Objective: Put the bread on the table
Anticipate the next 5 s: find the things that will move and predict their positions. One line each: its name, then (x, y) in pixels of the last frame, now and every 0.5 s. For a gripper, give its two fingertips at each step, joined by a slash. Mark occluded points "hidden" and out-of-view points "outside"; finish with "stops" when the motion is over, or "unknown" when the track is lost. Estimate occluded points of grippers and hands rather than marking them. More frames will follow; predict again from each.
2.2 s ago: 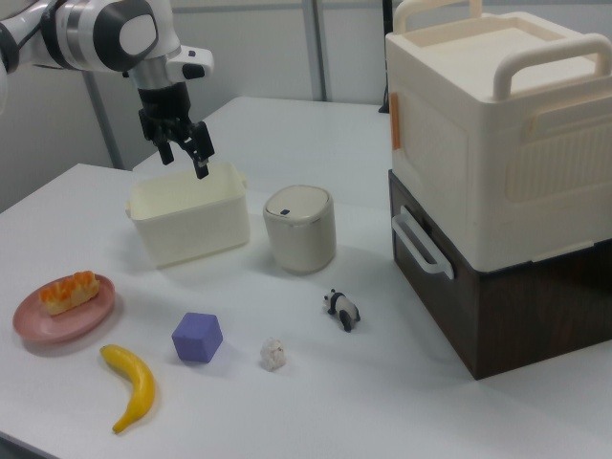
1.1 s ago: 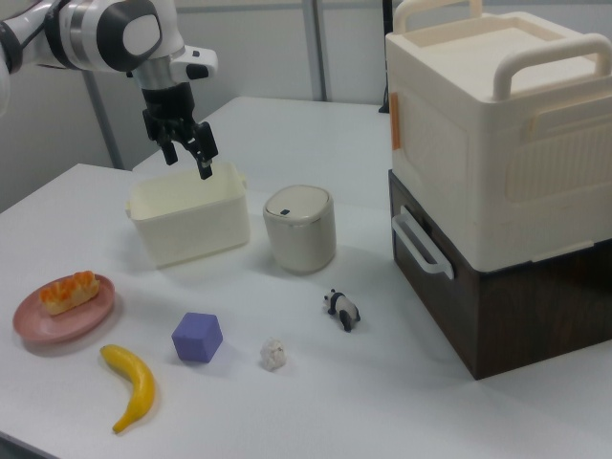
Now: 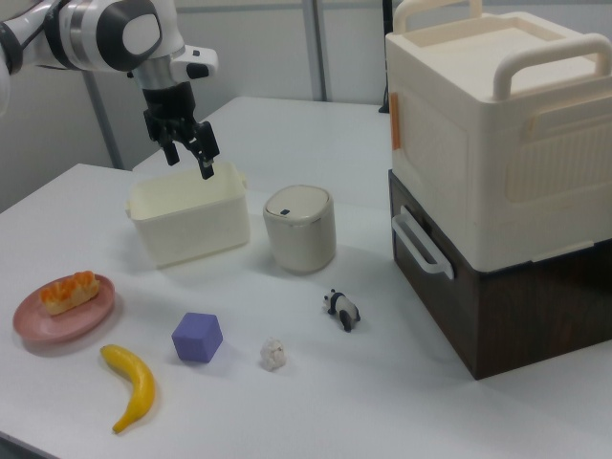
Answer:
black robot gripper: (174, 164)/(208, 178) (173, 165)/(208, 178) (138, 167)/(175, 177) (94, 180)/(131, 189) (46, 199)/(82, 207) (31, 225)/(66, 234) (36, 251)/(70, 261) (43, 268)/(75, 279) (48, 282)/(79, 294) (51, 288)/(79, 299) (55, 290)/(78, 301)

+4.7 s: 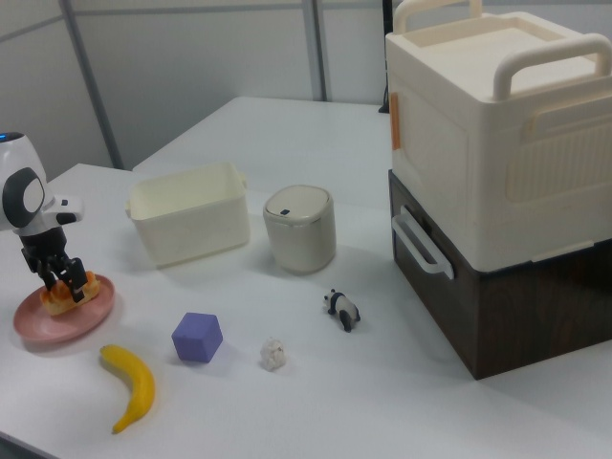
bread loaf: (71, 293) (73, 292) (83, 286) (114, 264) (144, 242) (165, 241) (184, 245) (202, 250) (214, 272) (225, 299) (228, 306)
pink plate: (64, 309) (66, 308) (69, 307) (75, 303) (80, 298) stops
cream plastic tub: (189, 214) (189, 214) (191, 214) (200, 211) (209, 209) (212, 208) (215, 208) stops
black robot gripper: (52, 290)/(79, 301) (58, 290)/(78, 300) (69, 284)/(84, 294) (101, 262)/(114, 270) (132, 239)/(145, 247) (153, 238)/(166, 245) (171, 242)/(184, 250) (189, 246)/(203, 254) (195, 247)/(216, 258) (199, 247)/(227, 261) (205, 226)/(236, 243)

